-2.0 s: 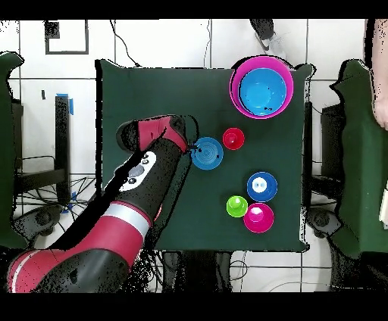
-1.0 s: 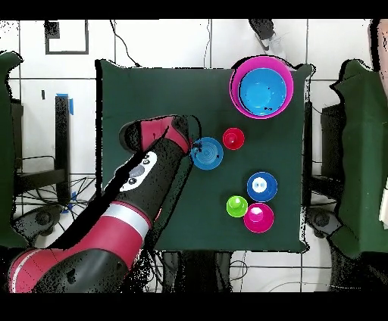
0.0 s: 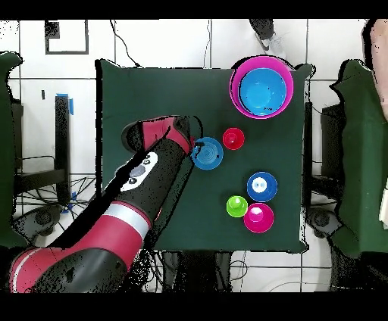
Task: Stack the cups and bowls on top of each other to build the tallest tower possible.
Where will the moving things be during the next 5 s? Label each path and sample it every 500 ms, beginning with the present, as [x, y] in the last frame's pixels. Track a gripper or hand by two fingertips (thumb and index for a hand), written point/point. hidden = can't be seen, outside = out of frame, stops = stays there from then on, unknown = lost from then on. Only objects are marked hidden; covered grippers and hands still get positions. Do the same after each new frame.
human hand: outside outside outside outside outside outside outside [386, 85]/[386, 96] [386, 79]/[386, 88] [384, 88]/[385, 98] [378, 93]/[377, 102]

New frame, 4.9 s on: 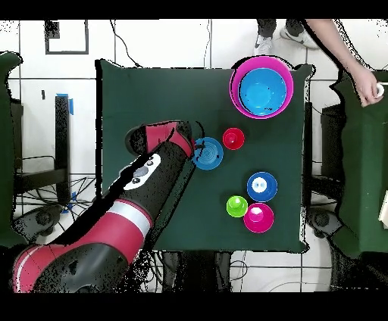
translucent blue cup: [207, 153] [207, 153] [207, 155] [206, 156] [204, 156] [203, 154] [206, 148] [215, 139] [225, 129] hidden hidden
white tape roll: [377, 90] [383, 85] hidden hidden hidden hidden hidden [386, 92] [386, 86] [383, 88] [381, 96]
human hand: [376, 94]/[375, 102] [384, 88]/[384, 98] [386, 89]/[386, 100] [386, 92]/[386, 104] [386, 94]/[385, 108] [386, 94]/[386, 106] [386, 93]/[386, 104] [386, 89]/[386, 99] [386, 83]/[386, 93] [386, 86]/[384, 95] [386, 107]/[386, 117]
gripper: [191, 142]/[200, 145] [192, 145]/[201, 149] [196, 149]/[196, 149] [194, 149]/[194, 149] [193, 149]/[193, 149] [191, 146]/[191, 146] [195, 137]/[195, 137] [202, 127]/[202, 127] [216, 116]/[216, 116] [211, 102]/[211, 102] [201, 84]/[201, 84]

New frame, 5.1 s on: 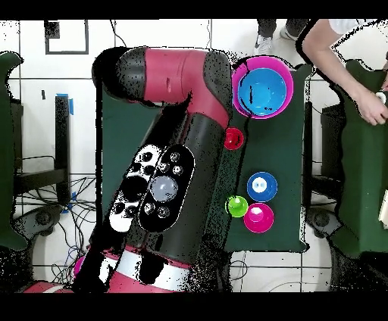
human hand: [386, 111]/[386, 122] [386, 119]/[386, 130] [386, 120]/[386, 130] [386, 121]/[386, 131] [386, 122]/[386, 132] stops
gripper: [199, 82]/[199, 82] [198, 62]/[198, 62] [206, 46]/[206, 46] [210, 45]/[210, 45] [206, 46]/[206, 46] [202, 42]/[202, 42] [202, 30]/[202, 30] [214, 27]/[214, 27] [220, 37]/[220, 37] [218, 42]/[218, 42] [217, 39]/[217, 39]

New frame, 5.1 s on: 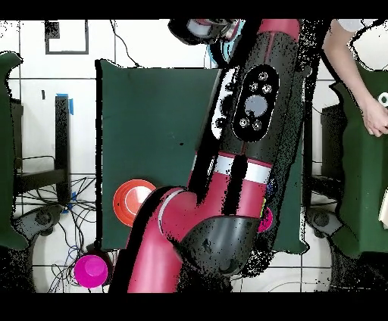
translucent blue cup: [234, 45] [237, 41] [240, 37] [237, 36] [236, 36] [241, 35] [242, 35] [242, 35] [244, 34] [254, 33] [257, 33]
gripper: [216, 38]/[216, 38] [220, 31]/[220, 31] [223, 26]/[223, 26] [220, 26]/[220, 26] [219, 25]/[219, 25] [223, 25]/[223, 25] [224, 25]/[224, 25] [224, 24]/[224, 24] [226, 22]/[226, 22] [232, 17]/[232, 17] [234, 17]/[234, 17]

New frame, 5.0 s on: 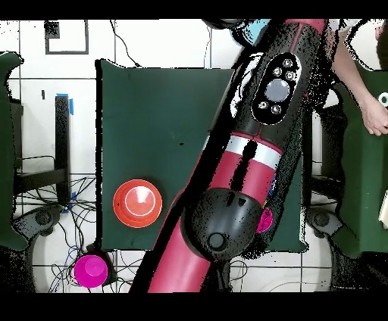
human hand: [386, 123]/[386, 133] [386, 123]/[386, 133] [386, 123]/[386, 133] [386, 123]/[386, 133] [386, 119]/[386, 129] [386, 109]/[386, 117] [386, 109]/[386, 118] [386, 113]/[386, 122] [386, 113]/[386, 122] [386, 110]/[386, 119] [386, 124]/[386, 134]
gripper: [234, 17]/[234, 17] [234, 18]/[234, 18] [234, 19]/[234, 19] [234, 20]/[234, 20] [230, 22]/[230, 22] [229, 24]/[229, 24] [231, 26]/[231, 26] [236, 28]/[236, 28] [237, 28]/[237, 28] [235, 28]/[235, 28] [228, 28]/[228, 28]

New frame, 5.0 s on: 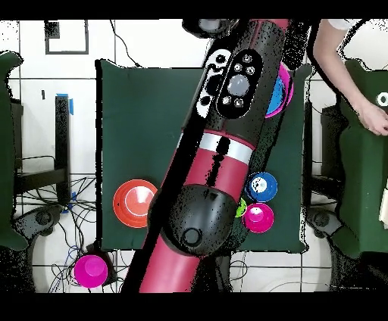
translucent blue cup: hidden hidden hidden hidden hidden hidden hidden [183, 63] hidden [161, 71] [161, 71]
human hand: [386, 124]/[386, 134] [386, 124]/[386, 135] [386, 124]/[386, 134] [386, 123]/[385, 132] [386, 124]/[384, 133] [386, 124]/[381, 131] [386, 122]/[381, 129] [386, 122]/[382, 128] [386, 121]/[382, 127] stops
gripper: [228, 28]/[228, 28] [227, 28]/[227, 28] [227, 28]/[227, 28] [229, 28]/[229, 28] [230, 28]/[230, 28] [230, 28]/[230, 28] [228, 28]/[232, 28] [223, 27]/[237, 29] stops

